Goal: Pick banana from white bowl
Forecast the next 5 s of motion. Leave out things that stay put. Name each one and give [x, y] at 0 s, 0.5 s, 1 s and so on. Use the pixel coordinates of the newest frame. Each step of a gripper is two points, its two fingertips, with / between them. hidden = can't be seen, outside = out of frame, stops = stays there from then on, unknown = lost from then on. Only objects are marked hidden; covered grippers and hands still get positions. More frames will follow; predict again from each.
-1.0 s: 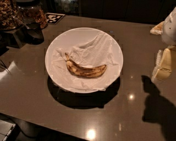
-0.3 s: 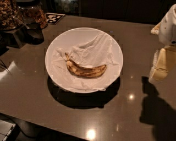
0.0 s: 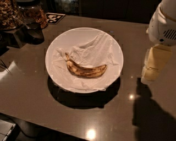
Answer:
robot gripper: [146, 83]/[144, 74] [139, 81]/[137, 73] [129, 83]/[128, 74] [115, 88]/[115, 77] [107, 88]/[107, 77] [101, 84]/[101, 73] [96, 78]/[96, 69] [92, 74]/[92, 66] [89, 74]/[89, 66] [89, 76]/[89, 67] [90, 79]/[90, 69]

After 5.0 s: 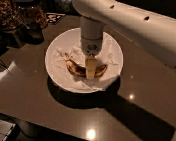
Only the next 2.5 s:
brown-spotted banana: [85, 70] [85, 70] [85, 70] [84, 69] [85, 66] [89, 65]
robot gripper: [90, 79]/[90, 69] [90, 78]/[90, 70] [90, 77]/[90, 70] [91, 75]/[90, 69] [93, 72]/[92, 66] [101, 72]/[98, 64]

